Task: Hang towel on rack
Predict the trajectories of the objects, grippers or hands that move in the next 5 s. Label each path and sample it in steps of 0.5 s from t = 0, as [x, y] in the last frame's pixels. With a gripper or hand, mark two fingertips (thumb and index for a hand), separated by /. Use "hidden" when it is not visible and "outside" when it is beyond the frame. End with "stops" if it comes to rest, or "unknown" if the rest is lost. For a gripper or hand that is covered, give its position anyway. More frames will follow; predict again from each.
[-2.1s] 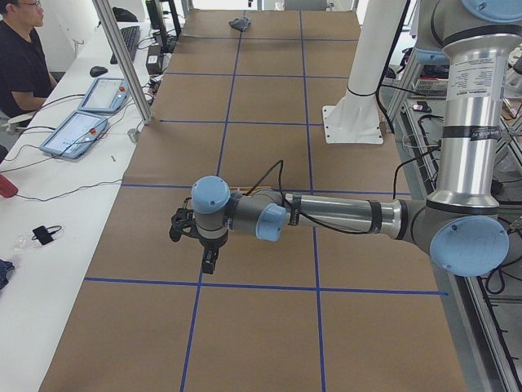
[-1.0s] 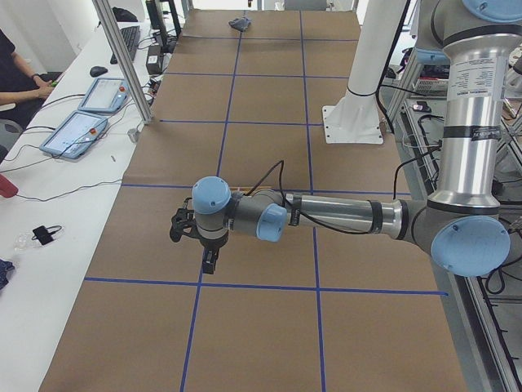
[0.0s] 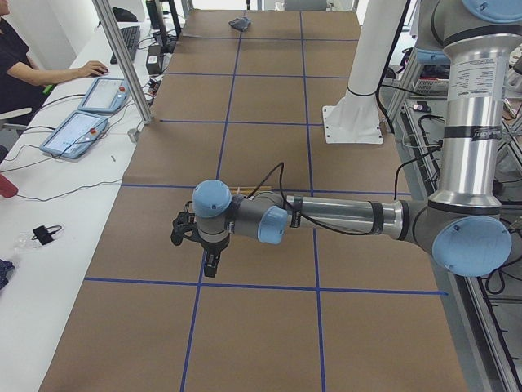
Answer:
grey and blue towel: [240, 24] [240, 24] [240, 24] [240, 24] [240, 24] [240, 24] [230, 20] [218, 17] [223, 25] [239, 41] [251, 51]
person's left hand: [100, 73]/[108, 70] [103, 64]/[110, 61] [105, 54]/[111, 52] [105, 53]/[111, 51] [102, 63]/[109, 60] [99, 72]/[106, 69] stops
robot's left gripper: [213, 271]/[220, 243] [212, 269]/[219, 242] [211, 268]/[218, 240] [210, 266]/[218, 239] [210, 263]/[218, 236] [210, 263]/[218, 236] [209, 261]/[217, 234] [209, 260]/[217, 233] [207, 258]/[215, 231] [190, 202]/[193, 178] [210, 128]/[207, 109]
robot's right gripper: [247, 10]/[246, 3] [240, 19]/[238, 11] [241, 24]/[239, 16] [244, 25]/[241, 16] [245, 24]/[242, 16] [243, 23]/[242, 20] [233, 15]/[233, 15] [219, 4]/[219, 4] [223, 5]/[223, 5] [244, 25]/[243, 24] [257, 34]/[257, 34]

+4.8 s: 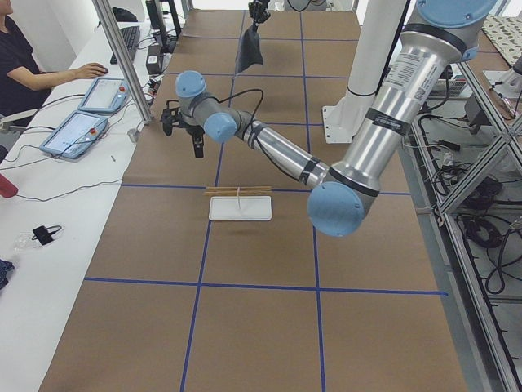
grey and blue towel: [249, 51] [254, 52] [257, 51] stops
robot's left gripper: [202, 151]/[200, 130] [222, 101]/[216, 82] [240, 84]/[233, 65] [250, 73]/[243, 55] [249, 69]/[242, 51] [246, 66]/[242, 54] [242, 59]/[242, 59] [241, 64]/[239, 58] [241, 65]/[240, 61] [244, 73]/[238, 55] [247, 69]/[241, 51]

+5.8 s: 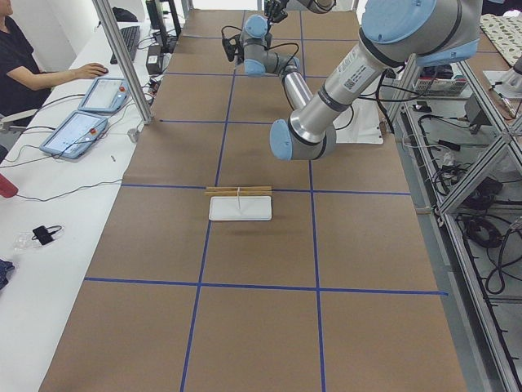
grey and blue towel: [259, 52] [251, 69] [242, 85] [237, 114] [232, 147] [228, 179] [228, 190] [229, 199] [230, 202] [232, 203] [236, 201]
person's left hand: [101, 75]/[108, 72] [101, 75]/[108, 72] [101, 75]/[108, 72] [89, 78]/[95, 76] [72, 82]/[76, 83] [55, 86]/[57, 89] stops
robot's left gripper: [241, 58]/[241, 57] [231, 56]/[231, 56] [225, 68]/[225, 68] [221, 87]/[221, 87] [218, 120]/[218, 120] [219, 165]/[219, 165] [222, 186]/[222, 185] [212, 188]/[212, 188] [208, 194]/[208, 194] [210, 198]/[209, 196] [218, 213]/[212, 195]
robot's right gripper: [266, 31]/[266, 30] [271, 33]/[268, 30] [275, 29]/[266, 19] [260, 25]/[255, 16] [249, 23]/[248, 15] [245, 20]/[244, 13] stops

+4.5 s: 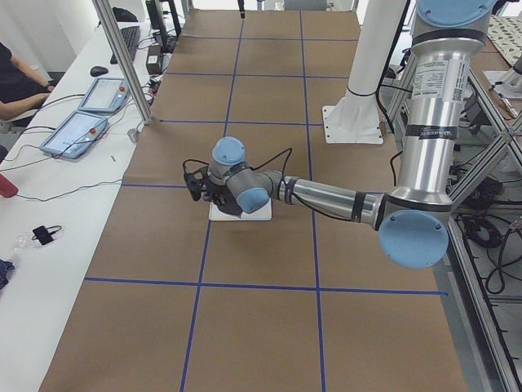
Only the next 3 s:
grey and blue towel: [232, 203] [236, 201] hidden hidden hidden hidden [237, 192]
robot's left gripper: [211, 199]/[209, 195] [218, 215]/[212, 196] [215, 247]/[212, 221] [220, 267]/[225, 240] [226, 270]/[235, 243] [232, 285]/[241, 257] [230, 292]/[236, 263]
robot's right gripper: [243, 18]/[242, 11] [245, 18]/[245, 10] [246, 18]/[246, 10] [247, 12]/[248, 4] [255, 4]/outside [259, 5]/outside [259, 6]/outside

